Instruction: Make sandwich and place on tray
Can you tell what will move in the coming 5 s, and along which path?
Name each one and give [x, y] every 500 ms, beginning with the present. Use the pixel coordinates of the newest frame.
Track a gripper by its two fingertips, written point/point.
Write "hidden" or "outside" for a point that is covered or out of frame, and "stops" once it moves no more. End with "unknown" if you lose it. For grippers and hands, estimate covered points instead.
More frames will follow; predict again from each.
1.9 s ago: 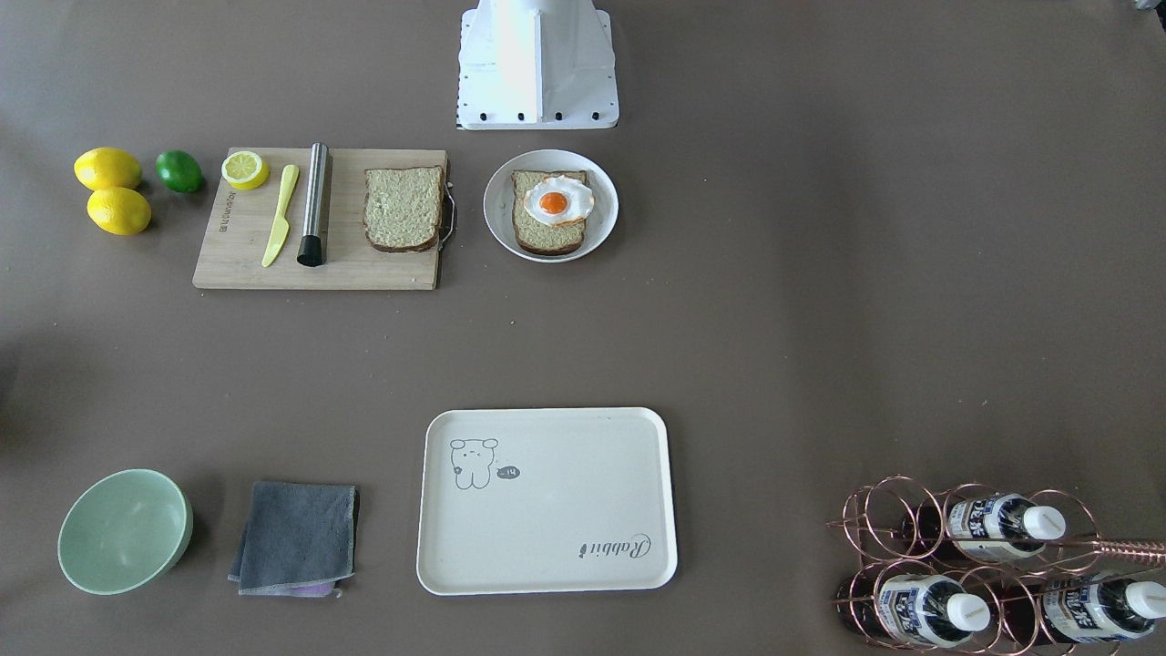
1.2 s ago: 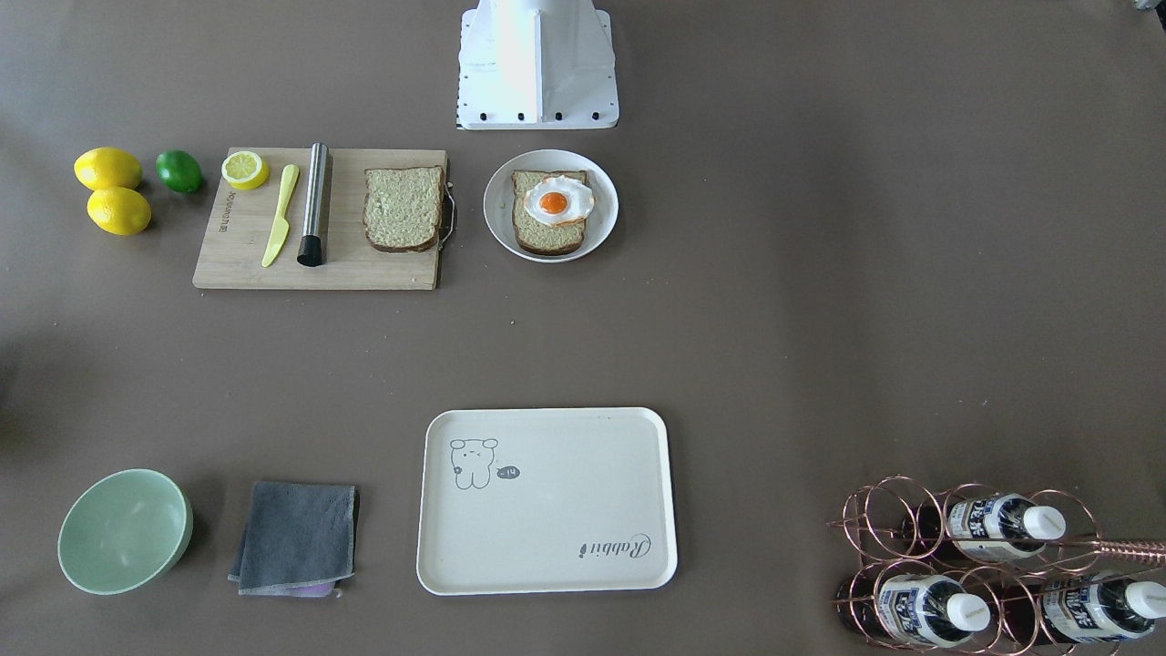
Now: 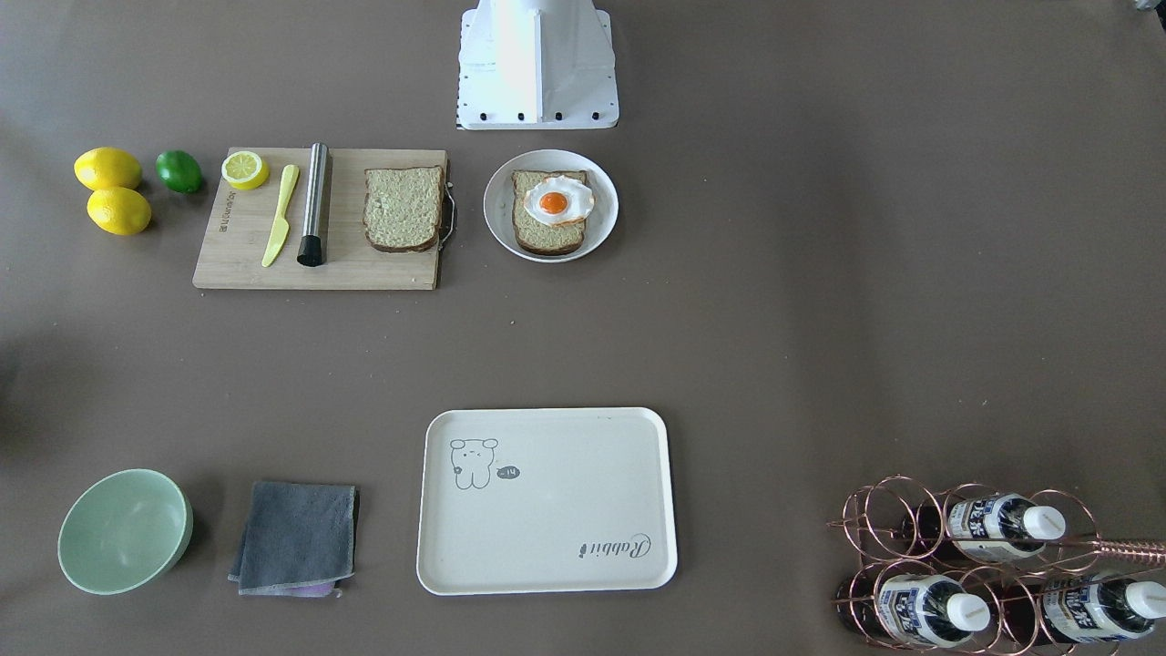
robot's right gripper: outside outside outside [135, 235]/[63, 253] [283, 222]/[220, 235] [370, 194]/[316, 205] [387, 202]/[348, 211] [390, 218]/[356, 225] [387, 222]/[356, 228] [380, 225]/[365, 228] [368, 219]/[365, 220]

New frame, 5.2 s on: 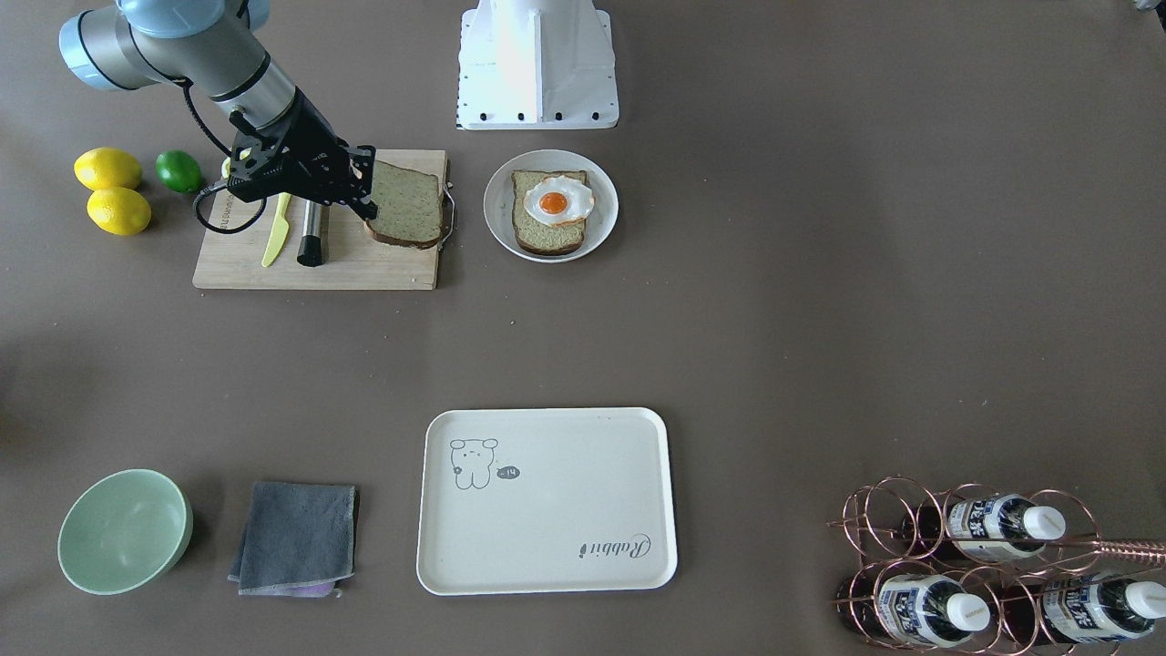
plain bread slice: [403, 202] [476, 179] [538, 163] [554, 175] [553, 182] [552, 189] stops
robot's right gripper: [367, 209]/[364, 210] [427, 180]/[425, 181] [513, 163]/[510, 164] [521, 186]/[519, 187] [518, 196]/[515, 197] [518, 199]/[516, 200] [521, 203]/[508, 207] [521, 211]/[462, 224] [417, 271]/[345, 281] [197, 315]/[108, 332] outside

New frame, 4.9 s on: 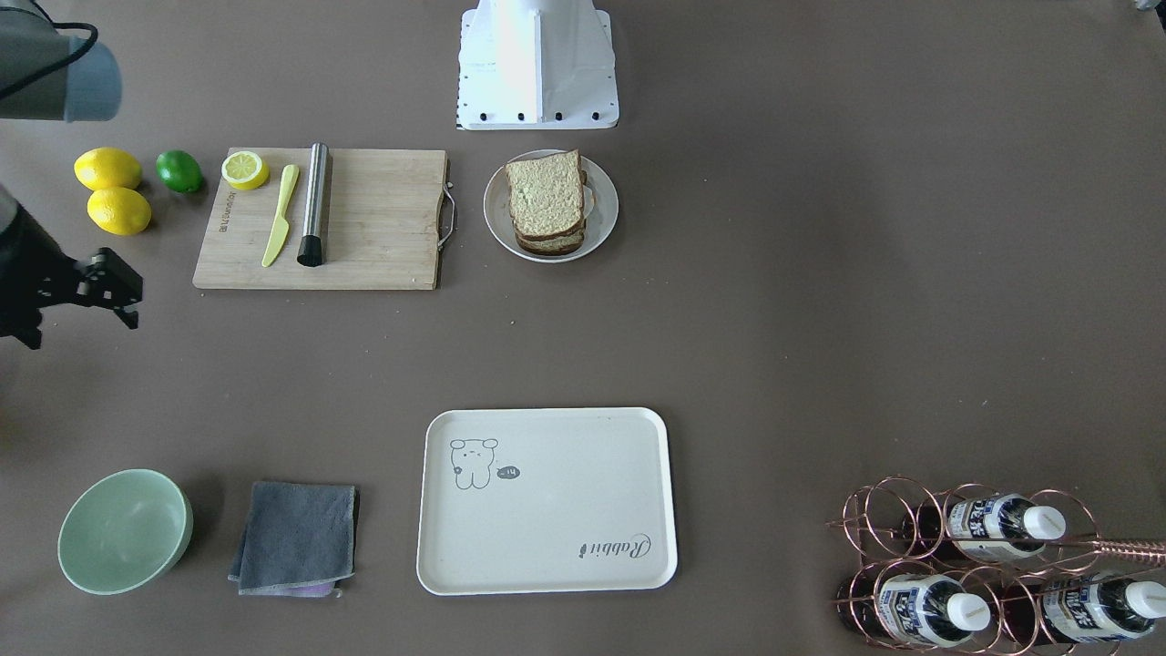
robot's left gripper: outside outside outside outside outside outside outside outside outside outside [1116, 299]/[1050, 283]

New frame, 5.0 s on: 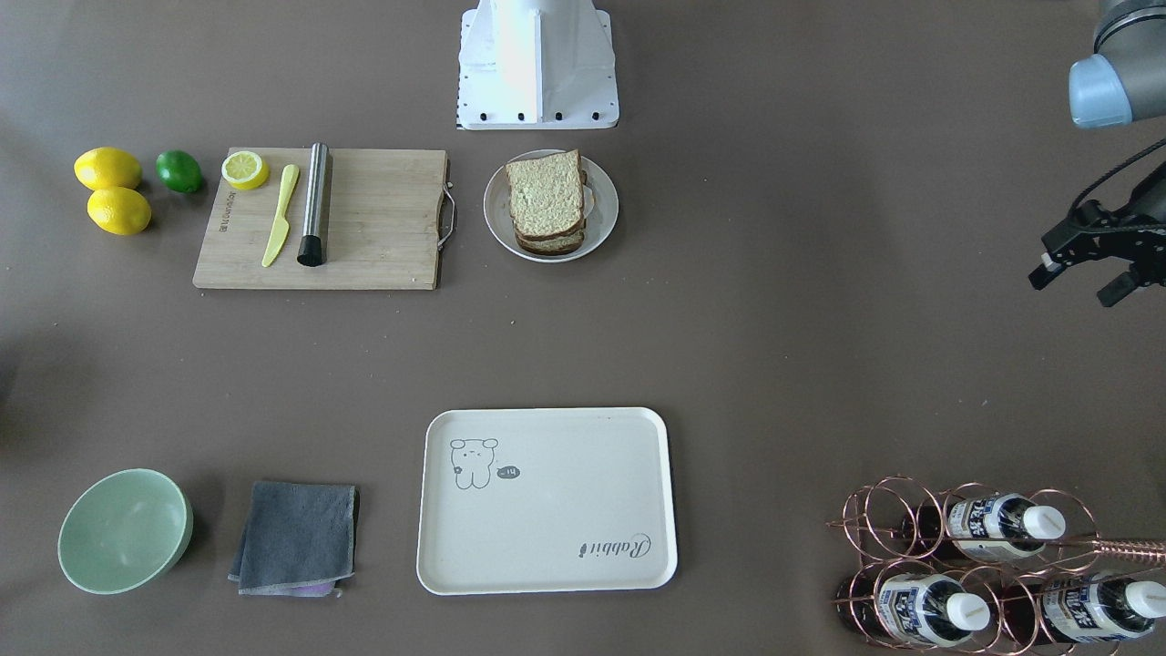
plain bread slice: [545, 193] [545, 193] [545, 193] [545, 193] [545, 193] [545, 193] [543, 193] [542, 193] [543, 221] [546, 267] [549, 313]
round white plate: [550, 206] [550, 206] [550, 206] [550, 206] [550, 206] [550, 206] [549, 206] [549, 206] [551, 233] [554, 279] [558, 324]
bread slice with egg topping: [550, 211] [550, 211] [550, 211] [550, 211] [550, 211] [550, 211] [549, 211] [547, 211] [549, 240] [552, 286] [556, 333]
fried egg: [557, 200] [557, 200] [557, 200] [557, 200] [557, 200] [557, 200] [557, 200] [556, 200] [558, 228] [562, 273] [565, 319]
robot's left gripper: [1101, 300]/[1036, 284] [888, 303]/[832, 287] [729, 275]/[675, 262] [656, 240]/[608, 224] [612, 213]/[587, 204] [615, 215]/[592, 207] [616, 219]/[596, 211] [607, 214]/[594, 209] [602, 215]/[601, 214] [614, 232]/[613, 231] [625, 301]/[623, 301]

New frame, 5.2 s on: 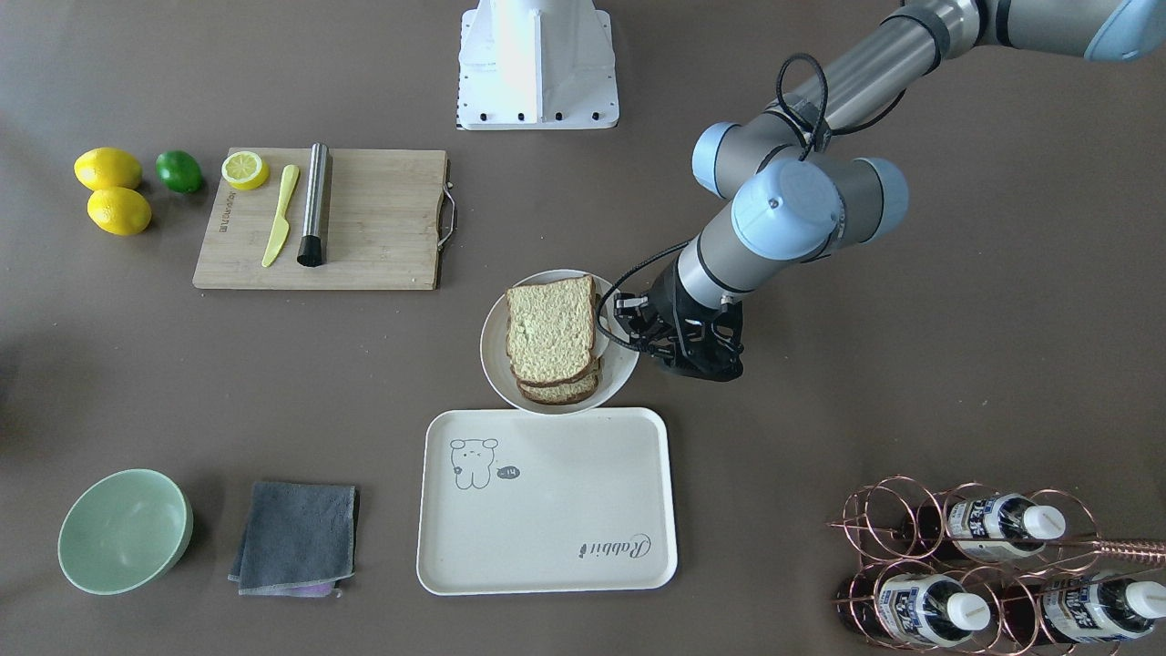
plain bread slice: [550, 330] [556, 427] [556, 476] [549, 479] stops
round white plate: [559, 341] [568, 437] [567, 485] [559, 488] [550, 492] stops
bread slice with egg topping: [557, 350] [565, 446] [564, 493] [555, 495] [546, 497] stops
fried egg: [567, 335] [575, 431] [575, 479] [566, 482] [557, 484] stops
robot's left gripper: [630, 346]/[629, 346] [648, 454]/[646, 454] [637, 490]/[635, 490] [635, 493]/[615, 491] [686, 483]/[620, 474] [790, 373]/[723, 360] [1005, 319]/[936, 303] outside/[1148, 260] outside outside outside

